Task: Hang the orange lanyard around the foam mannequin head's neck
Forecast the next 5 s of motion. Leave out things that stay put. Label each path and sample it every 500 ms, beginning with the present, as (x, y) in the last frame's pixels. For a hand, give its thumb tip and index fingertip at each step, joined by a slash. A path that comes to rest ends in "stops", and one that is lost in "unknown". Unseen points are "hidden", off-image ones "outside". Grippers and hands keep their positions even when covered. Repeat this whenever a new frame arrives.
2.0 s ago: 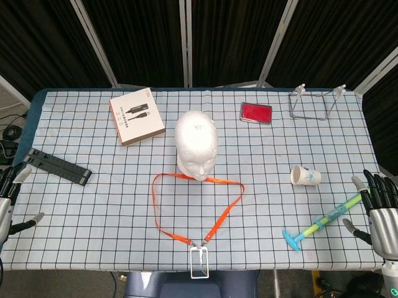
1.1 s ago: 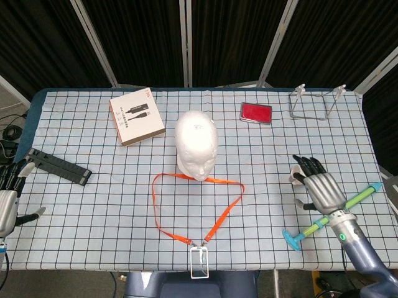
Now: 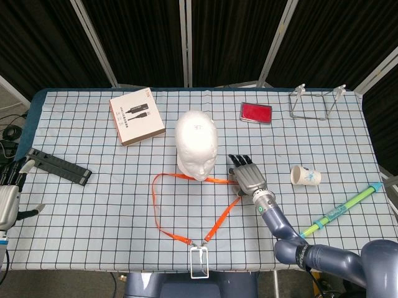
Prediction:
left robot hand: (44, 205)/(34, 161) (44, 205)/(34, 161) (48, 205)/(39, 161) (79, 189)/(81, 153) (124, 178)/(131, 158) (153, 179)/(159, 168) (164, 181)/(168, 174) (167, 181)/(169, 176) (161, 182)/(163, 179) (152, 185)/(155, 182) (147, 176)/(149, 173)
right robot hand: (234, 188)/(231, 178) (237, 188)/(233, 181) (241, 189)/(237, 183) (244, 189)/(241, 185) (245, 189)/(242, 185) (245, 189)/(242, 185) (247, 187)/(244, 184) (248, 187)/(245, 184) (246, 189)/(244, 186) (245, 193)/(242, 189) (240, 187)/(238, 184)

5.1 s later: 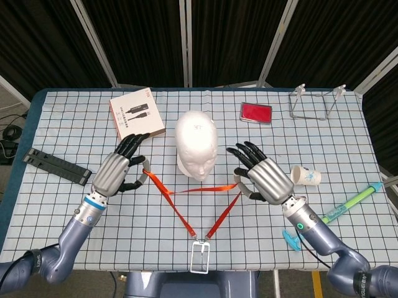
orange lanyard with badge holder: (195, 214) (195, 181) (198, 160) (201, 148) (208, 151) (213, 155) stops
left robot hand: (146, 173)/(149, 170) (147, 150)/(149, 147) (144, 133)/(147, 130) (146, 123)/(148, 120) (150, 125)/(148, 97) (133, 131)/(129, 87) (94, 157)/(89, 112) (50, 195)/(43, 150) stops
right robot hand: (239, 185)/(237, 182) (236, 158)/(234, 155) (246, 133)/(244, 130) (249, 116)/(248, 112) (249, 111)/(253, 82) (272, 108)/(272, 72) (283, 135)/(273, 113) (277, 185)/(260, 174) (237, 197)/(221, 188) (226, 201)/(210, 192) (224, 206)/(208, 198)

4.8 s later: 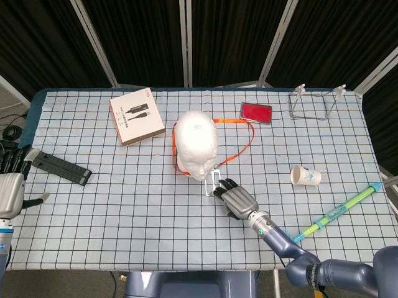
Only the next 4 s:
orange lanyard with badge holder: (213, 155) (212, 158) (211, 166) (211, 166) (211, 166) (211, 169) (209, 179) stops
left robot hand: (49, 194)/(40, 150) (49, 194)/(40, 149) (50, 194)/(41, 150) (51, 194)/(42, 150) (51, 194)/(42, 150) (52, 194)/(43, 150) (51, 195)/(43, 152) (49, 200)/(40, 156) (47, 203)/(39, 159)
right robot hand: (225, 204)/(209, 195) (222, 210)/(208, 203) (221, 227)/(206, 220) (222, 242)/(205, 235) (220, 222)/(205, 215) (220, 227)/(205, 220) (228, 237)/(212, 227) (266, 222)/(251, 197) (288, 213)/(274, 179)

